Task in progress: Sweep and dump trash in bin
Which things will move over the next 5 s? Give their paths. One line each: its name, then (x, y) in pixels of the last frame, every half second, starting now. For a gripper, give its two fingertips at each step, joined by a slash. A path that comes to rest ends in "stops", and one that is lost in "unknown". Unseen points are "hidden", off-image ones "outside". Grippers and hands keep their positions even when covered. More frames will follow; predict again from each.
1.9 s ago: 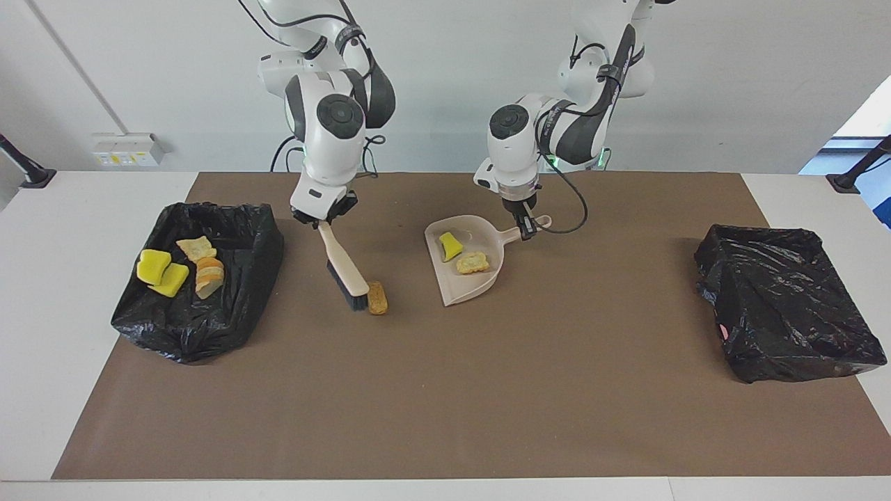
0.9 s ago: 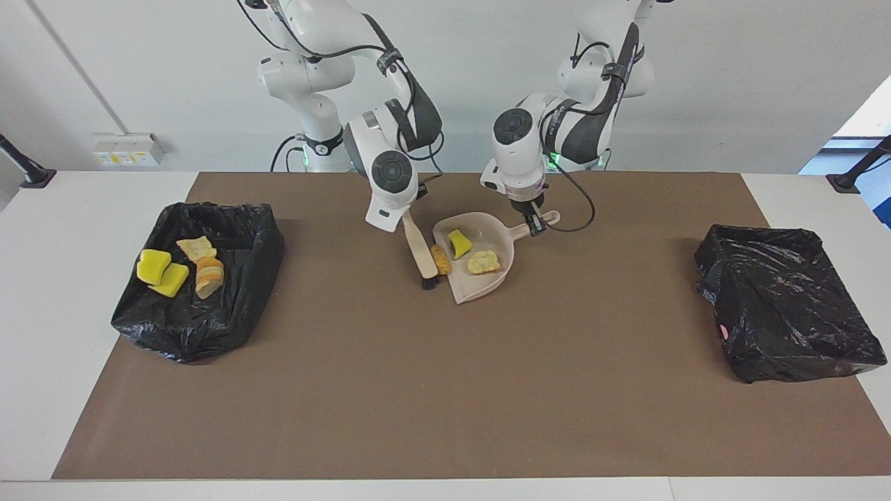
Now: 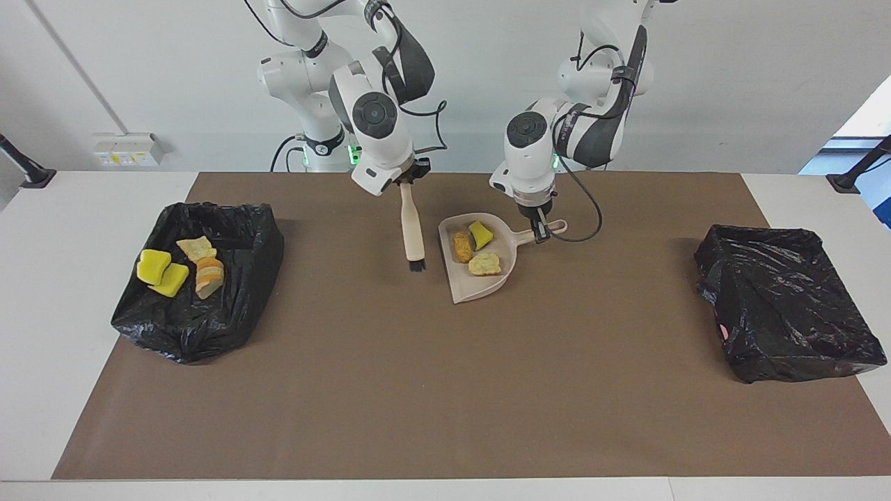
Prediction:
wooden hand brush: (412, 227) (408, 204) (429, 195) (431, 196) (442, 202) stops
beige dustpan: (482, 255) (512, 264) (583, 264) (678, 260) (763, 250) (804, 257) (824, 262) (834, 268) (848, 267) (855, 265) (840, 263)
brown bread nugget: (462, 246) (491, 255) (559, 253) (653, 249) (738, 237) (776, 246) (783, 254) (762, 272) (738, 263) stops
yellow sponge piece: (480, 235) (511, 245) (578, 244) (668, 236) (751, 225) (792, 235) (806, 242) (803, 254) (816, 259) (810, 267) (792, 285)
pale bread piece: (484, 264) (514, 275) (588, 274) (689, 268) (777, 257) (817, 267) (821, 277) (788, 303) (764, 321) stops
robot's left gripper: (536, 232)/(540, 242) (570, 246)/(573, 257) (649, 240)/(656, 251) (746, 229)/(757, 240) (837, 217)/(849, 228) (890, 228)/outside outside outside outside outside outside
robot's right gripper: (400, 183)/(410, 181) (401, 161)/(411, 161) (423, 160)/(432, 160) (425, 161)/(434, 161) (437, 169)/(446, 169) (434, 171)/(451, 171) (427, 182)/(460, 180) (384, 214)/(422, 213) (341, 220)/(384, 222) (264, 192)/(312, 195) (196, 171)/(247, 173)

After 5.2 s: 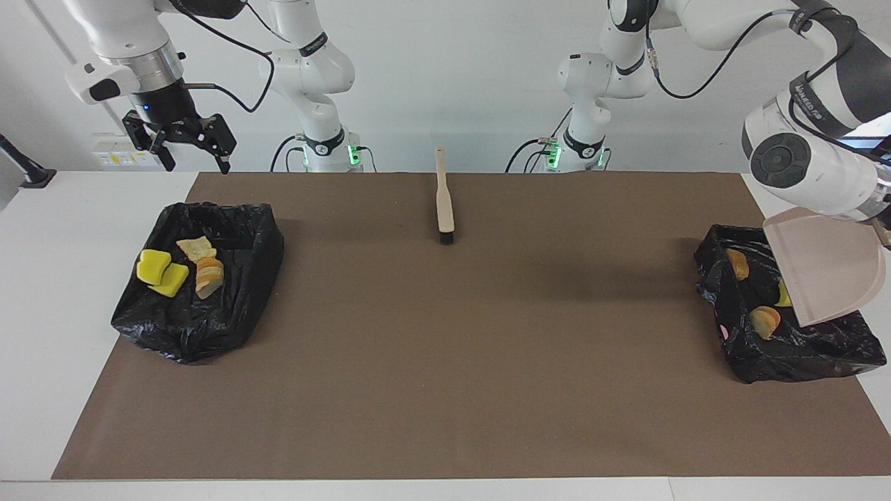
beige dustpan: (827, 263) (724, 276) (615, 298) (537, 319) (494, 332) (463, 343) (455, 344) stops
robot's left gripper: outside (798, 232)/(807, 246) (678, 250)/(688, 262) (575, 257)/(587, 265) (503, 265)/(517, 268) (453, 281)/(466, 281) (444, 282)/(459, 282) (437, 278)/(476, 279) (505, 258)/(549, 259) (596, 216)/(643, 219) (657, 187)/(707, 190)
robot's right gripper: (174, 168)/(225, 171) (181, 168)/(232, 171) (192, 169)/(244, 170) (192, 170)/(244, 171) (198, 172)/(249, 172) stops

